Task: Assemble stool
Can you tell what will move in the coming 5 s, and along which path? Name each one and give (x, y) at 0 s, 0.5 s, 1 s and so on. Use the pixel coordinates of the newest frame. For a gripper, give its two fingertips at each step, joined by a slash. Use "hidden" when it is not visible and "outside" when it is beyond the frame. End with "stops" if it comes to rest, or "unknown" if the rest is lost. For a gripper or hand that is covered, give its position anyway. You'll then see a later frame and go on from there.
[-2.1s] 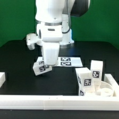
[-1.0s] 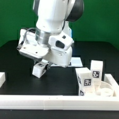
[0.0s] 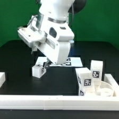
white stool leg: (40, 70) (40, 70) (40, 70) (40, 70) (40, 70) (40, 70) (40, 70) (40, 70) (40, 70) (40, 70) (42, 68)
gripper: (44, 66)/(34, 56) (36, 67)/(36, 57) (28, 65)/(37, 58) (28, 62)/(45, 60) (29, 61)/(48, 62) (27, 61)/(42, 65) (29, 64)/(46, 65) (32, 63)/(48, 64) (27, 67)/(43, 69) (29, 69)/(45, 73) (33, 70)/(41, 71)

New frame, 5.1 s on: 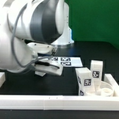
white stool leg: (43, 68) (42, 56) (65, 53) (88, 50) (106, 48) (115, 57) (113, 64) (112, 71) (111, 74) (110, 77) (110, 80)
gripper: (35, 68)/(43, 70) (35, 56)/(44, 56) (61, 34)/(72, 35) (72, 33)/(85, 34) (101, 36)/(114, 37) (114, 45)/outside (112, 49)/outside (112, 61)/outside (110, 63)/outside (109, 65)/(118, 66) (109, 69)/(118, 70)

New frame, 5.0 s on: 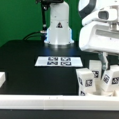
white stool leg: (110, 80) (111, 80) (111, 80) (111, 80) (111, 80) (111, 80) (111, 80) (109, 81) (105, 81) (103, 80) (99, 79)
white stool leg: (86, 81) (86, 81) (86, 81) (86, 81) (86, 81) (86, 81) (86, 81) (84, 80) (79, 78) (79, 75) (80, 71)
white stool leg: (95, 74) (95, 74) (95, 74) (95, 74) (95, 74) (95, 74) (95, 74) (95, 74) (96, 74) (99, 74) (103, 74)
round white stool seat: (96, 91) (96, 91) (96, 91) (96, 91) (96, 91) (96, 91) (96, 91) (95, 91) (92, 90) (91, 89) (89, 88)
gripper: (109, 69)/(118, 70) (105, 68)/outside (109, 59)/outside (112, 63)/outside (113, 65)/outside outside/(118, 63) outside/(110, 67) (114, 80)/(108, 73) (104, 78)/(105, 74) (99, 76)/(106, 75) (90, 72)/(101, 75)

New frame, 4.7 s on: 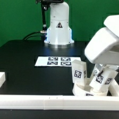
white stool leg: (103, 80) (97, 79) (91, 80) (86, 81) (83, 82) (86, 81) (83, 81) stops
white stool leg: (80, 74) (80, 70) (76, 69) (72, 69) (71, 69) (73, 70) (70, 74) (70, 75) stops
white stool leg: (100, 74) (104, 75) (101, 75) (95, 75) (93, 76) (99, 76) (96, 76) (95, 76) stops
round white stool seat: (91, 89) (87, 88) (84, 88) (81, 88) (80, 88) (82, 89) (82, 90) stops
gripper: (98, 75)/(106, 75) (90, 72)/(101, 76) (85, 74)/(96, 80) (86, 73)/(95, 81) (83, 75)/(88, 83) (89, 77)/(89, 83) (91, 76)/(89, 83) (89, 61)/(98, 70) (85, 59)/(103, 67) (79, 62)/(104, 65) (79, 68)/(101, 65)

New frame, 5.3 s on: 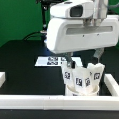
white stool leg: (83, 81) (86, 81) (84, 81) (84, 82) (86, 82) (95, 83) (100, 83) (104, 83) (105, 83) stops
white stool leg: (70, 75) (71, 75) (70, 75) (70, 75) (72, 75) (78, 76) (81, 76) (82, 77) stops
white stool leg: (95, 75) (96, 75) (96, 76) (96, 76) (98, 76) (104, 76) (107, 75) (105, 75) (103, 75) stops
round white stool seat: (82, 90) (84, 90) (82, 90) (82, 91) (84, 91) (91, 91) (94, 91) (96, 91) stops
gripper: (73, 67)/(93, 64) (72, 77)/(91, 72) (74, 78)/(90, 75) (78, 77)/(90, 78) (82, 77)/(92, 81) (94, 77)/(96, 81) (101, 77)/(98, 82) (107, 78)/(105, 82) (102, 68)/(113, 74) (98, 68)/outside (95, 68)/outside

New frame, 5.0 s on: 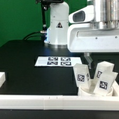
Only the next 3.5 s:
white stool leg: (105, 83) (105, 83) (105, 83) (106, 83) (105, 83) (94, 84) (92, 84) (89, 83)
white stool leg: (82, 77) (82, 77) (82, 77) (83, 76) (84, 75) (86, 73) (90, 73) (92, 73)
white stool leg: (103, 75) (103, 75) (103, 75) (103, 74) (106, 74) (110, 78) (111, 80) (111, 81)
gripper: (95, 68)/outside (99, 71)/outside (105, 79)/outside (104, 83)/(116, 78) (101, 80)/(113, 80) (88, 80)/(101, 83) (85, 79)/(96, 83) (81, 78)/(91, 83)

